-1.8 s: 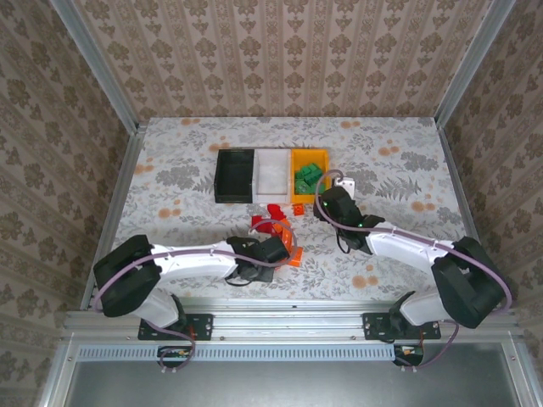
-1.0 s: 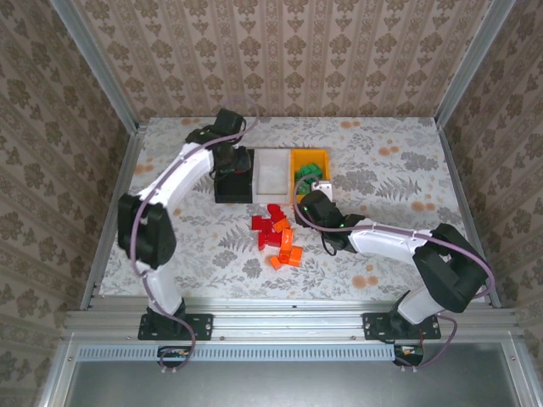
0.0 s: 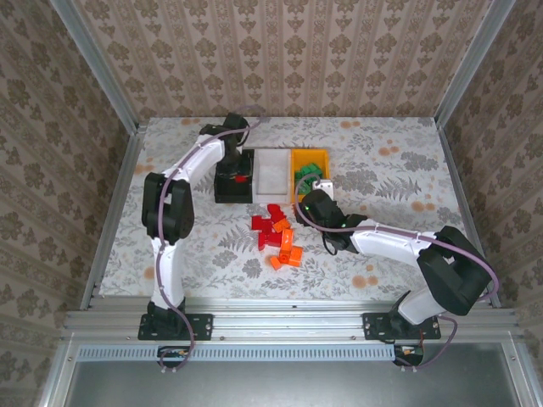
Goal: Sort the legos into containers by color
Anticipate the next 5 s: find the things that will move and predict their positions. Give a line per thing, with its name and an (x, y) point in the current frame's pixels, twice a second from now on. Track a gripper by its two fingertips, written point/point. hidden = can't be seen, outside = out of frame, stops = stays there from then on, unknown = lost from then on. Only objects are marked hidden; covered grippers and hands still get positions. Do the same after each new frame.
robot's left gripper: (237, 176)/(244, 175) (235, 171)/(251, 168) (224, 160)/(243, 155) (229, 167)/(246, 160) (232, 168)/(249, 161) (232, 168)/(250, 161) (232, 168)/(250, 161) (232, 168)/(250, 161) (232, 168)/(249, 161) (222, 167)/(239, 158) (224, 167)/(241, 158)
robot's right gripper: (302, 206)/(321, 205) (294, 211)/(314, 210) (281, 233)/(304, 231) (283, 233)/(298, 232) (292, 233)/(307, 232) (287, 235)/(303, 234) (281, 231)/(297, 230) (288, 236)/(299, 235) (286, 216)/(296, 214) (274, 173)/(284, 171) (274, 178)/(289, 174)

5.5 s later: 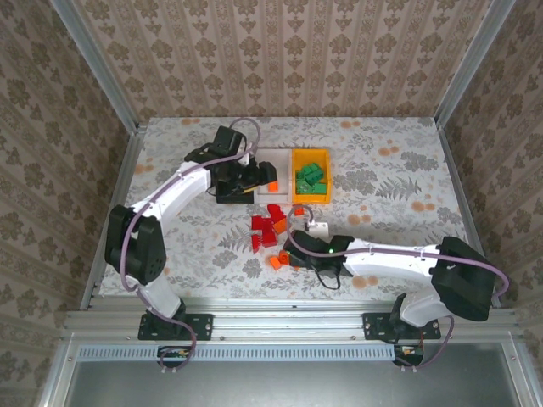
orange lego brick: (299, 260) hidden hidden hidden hidden hidden (272, 176) stops
robot's left gripper: (257, 186)/(275, 180) (257, 188)/(275, 181) (256, 187)/(274, 181) (247, 183)/(265, 175) (225, 175)/(241, 165) (224, 175)/(241, 164) (236, 172)/(255, 167) (250, 232)/(265, 232) (253, 237)/(264, 237) (246, 247)/(257, 246) (247, 249)/(253, 248)
robot's right gripper: (297, 252)/(321, 253) (292, 256)/(309, 262) (294, 253)/(304, 257) (295, 226)/(303, 227) (270, 169)/(280, 167) (268, 172)/(282, 169) (304, 184)/(321, 183) (311, 206)/(326, 207) stops

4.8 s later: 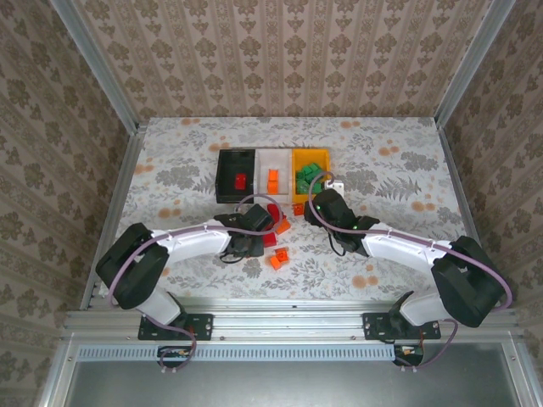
red lego brick: hidden hidden (239, 176) (241, 180) (242, 184) (243, 187) (243, 187) (243, 187) (243, 187) hidden (243, 187)
small orange lego brick: (275, 263) (275, 263) (275, 263) hidden hidden hidden hidden hidden hidden (284, 174) (284, 174)
robot's left gripper: (246, 248)/(255, 248) (243, 220)/(249, 220) (235, 170)/(241, 170) (228, 174)/(245, 172) (218, 153)/(241, 148) (214, 171)/(233, 162) (216, 165)/(235, 156) (213, 166)/(232, 157) (216, 166)/(234, 156) (245, 199)/(269, 194) (260, 234)/(282, 233)
robot's right gripper: (310, 205)/(325, 206) (308, 206)/(323, 207) (286, 217)/(301, 214) (281, 218)/(297, 214) (269, 257)/(282, 250) (270, 268)/(280, 263) (272, 251)/(277, 248) (276, 180)/(282, 178) (274, 178)/(286, 175) (316, 208)/(333, 206) (321, 205)/(342, 208)

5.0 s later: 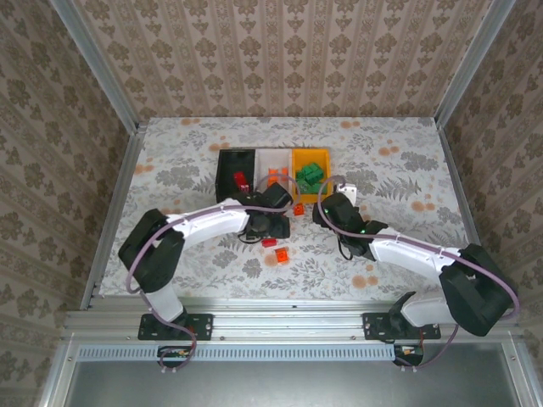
red lego brick: (269, 239) (271, 240) (273, 241) hidden (240, 179) (228, 188) stops
robot's left gripper: (260, 233)/(282, 232) (263, 238)/(281, 238) (267, 238)/(277, 238) (248, 175)/(259, 175) (235, 173)/(245, 173) (227, 161)/(251, 161) (223, 161)/(251, 160) (223, 159)/(252, 158) (219, 158)/(248, 156) (219, 158)/(248, 156) (229, 172)/(251, 159)
robot's right gripper: (321, 206)/(342, 209) (322, 204)/(343, 208) (322, 204)/(343, 208) (322, 204)/(343, 207) (321, 204)/(342, 208) (319, 206)/(339, 209) (278, 222)/(298, 214) (277, 235)/(296, 224) (275, 231)/(291, 221) (284, 230)/(295, 223) (274, 186)/(286, 181)

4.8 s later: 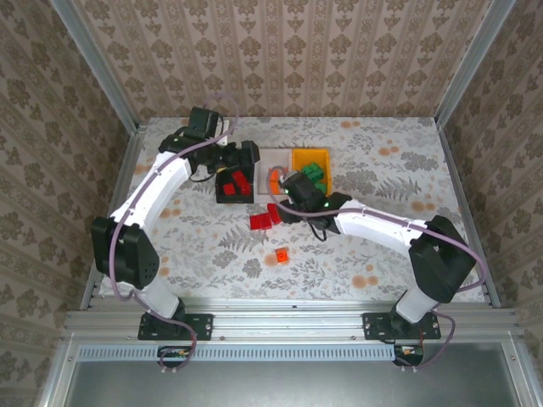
small orange lego brick: (282, 254) (282, 254) (282, 254) (282, 254) hidden hidden hidden (262, 178) stops
robot's left gripper: (229, 164)/(255, 157) (222, 170)/(239, 151) (222, 167)/(237, 148) (228, 169)/(244, 150) (231, 171)/(248, 153) (229, 172)/(246, 153) (221, 171)/(239, 153) (223, 171)/(241, 153) (230, 173)/(248, 155) stops
robot's right gripper: (284, 208)/(296, 202) (266, 175)/(278, 171) (266, 175)/(283, 169) (273, 235)/(296, 227) (273, 255)/(290, 249) (277, 223)/(285, 221) (274, 173)/(281, 171) (276, 178)/(291, 173) (293, 205)/(311, 204) (293, 208)/(305, 207) (291, 205)/(300, 203)

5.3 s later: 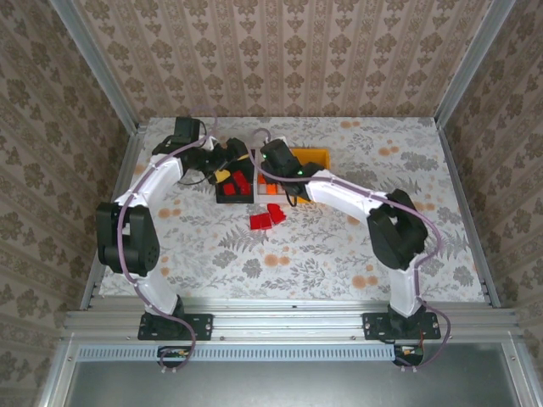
red lego brick: (255, 222) (255, 222) (255, 222) (255, 222) hidden hidden hidden hidden (247, 220) hidden (236, 176)
robot's left gripper: (230, 173)/(248, 156) (229, 174)/(247, 156) (234, 173)/(257, 163) (240, 229)/(261, 227) (239, 230)/(257, 228) (228, 229)/(248, 225) (235, 220)/(254, 221) (239, 219)/(256, 223) (244, 216)/(253, 218) (234, 172)/(244, 174) (231, 170)/(241, 171)
robot's right gripper: (270, 166)/(280, 164) (271, 172)/(286, 167) (306, 184)/(326, 182) (318, 205)/(337, 206) (317, 204)/(336, 205) stops

